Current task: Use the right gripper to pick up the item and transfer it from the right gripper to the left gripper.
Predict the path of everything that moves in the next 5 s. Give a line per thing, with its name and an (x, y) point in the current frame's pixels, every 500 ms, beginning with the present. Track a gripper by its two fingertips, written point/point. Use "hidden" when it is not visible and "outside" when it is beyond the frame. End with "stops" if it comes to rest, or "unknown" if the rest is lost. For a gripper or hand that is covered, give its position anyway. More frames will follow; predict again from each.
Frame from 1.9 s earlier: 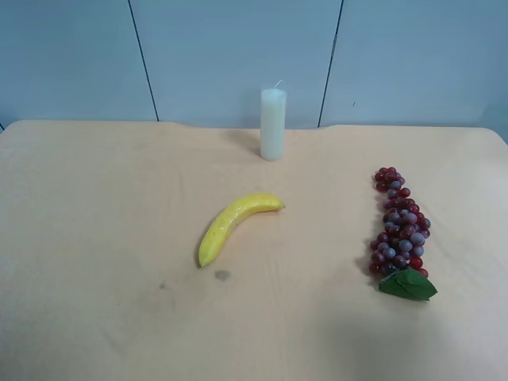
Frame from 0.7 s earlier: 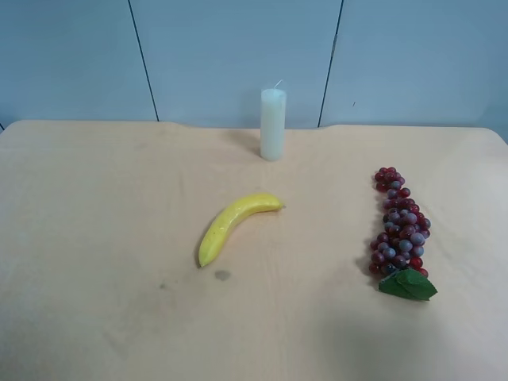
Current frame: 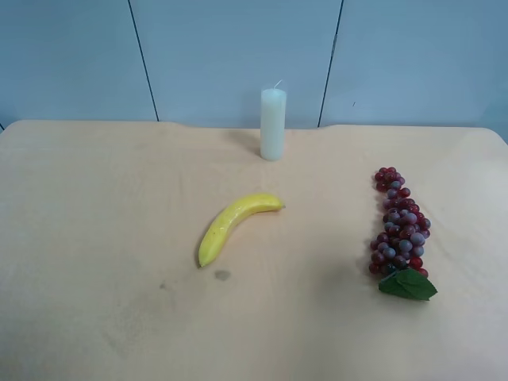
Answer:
right gripper: outside (472, 200)/(506, 209) (437, 178)/(505, 184) (404, 180)/(467, 187) (389, 190)/(446, 196) (375, 191)/(431, 195) (368, 201)/(423, 204) (372, 201)/(420, 202) (381, 202)/(412, 201) (389, 198)/(405, 198) (394, 192)/(401, 191)

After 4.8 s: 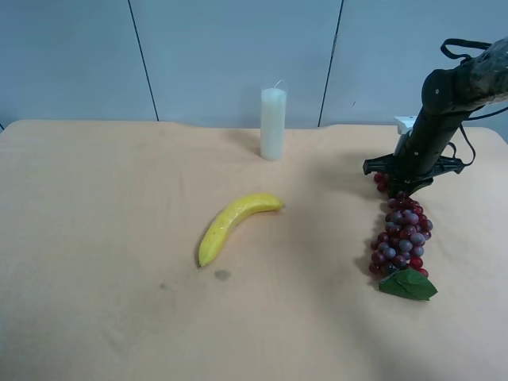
bunch of purple grapes with green leaf: (402, 238) (404, 233) (405, 225) (402, 205) (360, 183) (303, 161) (289, 160) (284, 164) (279, 165) (276, 161) (276, 159)
left gripper: outside outside outside outside outside outside outside outside (43, 189)/(36, 193) (109, 138)/(102, 144) (139, 154)/(133, 158)
right gripper: (393, 197)/(401, 196) (394, 186)/(402, 186) (394, 173)/(401, 172) (387, 149)/(393, 149) (338, 130)/(344, 133) (287, 118)/(291, 121) (268, 115)/(272, 119) (266, 116)/(271, 119) (264, 114)/(269, 117) (262, 111)/(267, 114) (261, 109)/(265, 113)

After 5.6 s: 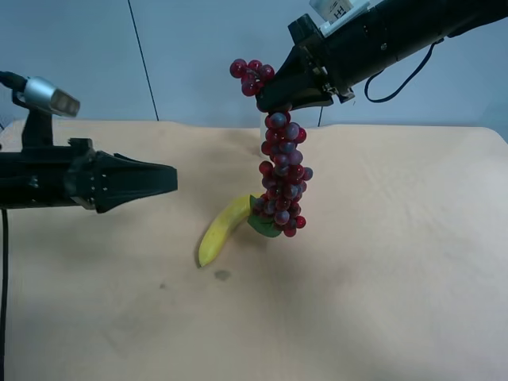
bunch of purple grapes with green leaf: (278, 156) (274, 154) (273, 152) (274, 147) (275, 143) (270, 141) (259, 140) (252, 138) (249, 138) (252, 141) (253, 144)
left gripper: (176, 179)/(171, 179) (207, 178)/(202, 177) (233, 175)/(227, 174) (253, 169)/(246, 167) (272, 162)/(264, 161) (285, 158)/(276, 157) (286, 159)/(276, 157) (285, 158)/(276, 157) (283, 157)/(277, 156) stops
right gripper: (259, 106)/(264, 110) (257, 105)/(262, 109) (256, 102)/(261, 106) (255, 97)/(260, 101) (255, 91)/(259, 96) (247, 89)/(252, 93) (232, 89)/(238, 93) (229, 84)/(234, 89) (228, 82)/(233, 87) (228, 83)/(234, 88) (227, 82)/(237, 89)

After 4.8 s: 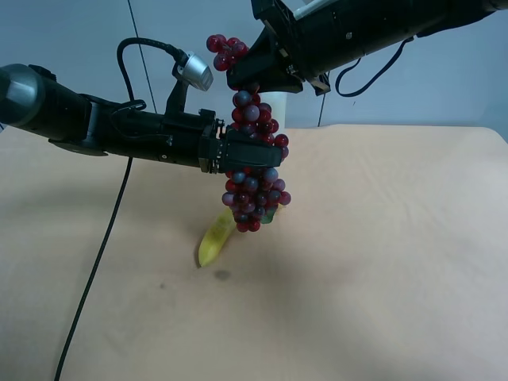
bunch of purple grapes with green leaf: (253, 143) (254, 150) (255, 162) (257, 168) stops
right gripper: (229, 83)/(234, 88) (220, 77)/(248, 94) (234, 69)/(281, 86) (317, 66)/(363, 60) (410, 61)/(452, 48) outside outside outside outside outside outside

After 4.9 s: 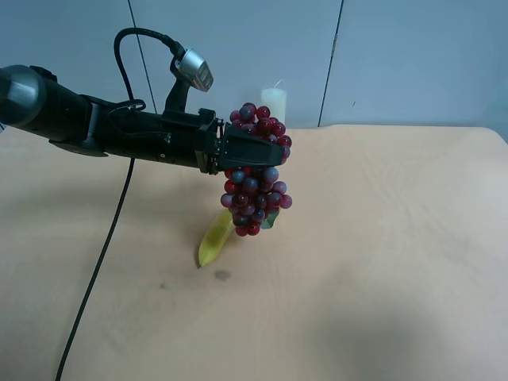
bunch of purple grapes with green leaf: (257, 169) (257, 169) (256, 165) (236, 159) (186, 169) (135, 198) (108, 204) (112, 209) (123, 217) (132, 223) (132, 223)
left gripper: (283, 156)/(279, 155) (283, 155)/(279, 155) (283, 149)/(279, 149) (265, 145)/(262, 144) (217, 161)/(214, 157) (169, 187)/(163, 182) (142, 190)/(133, 185) (145, 196)/(125, 189) (154, 210)/(118, 198) (159, 218)/(111, 203) (138, 165)/(77, 152)

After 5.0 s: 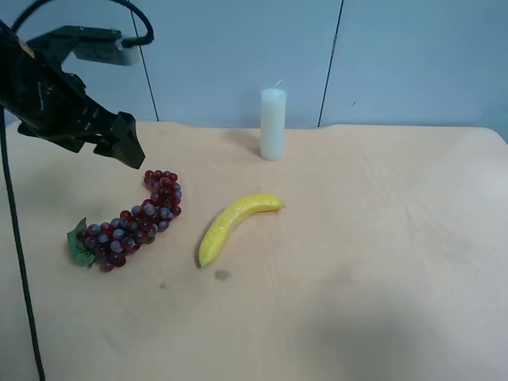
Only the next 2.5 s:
left gripper: (138, 165)/(77, 152) (87, 179)/(14, 163) outside outside outside outside

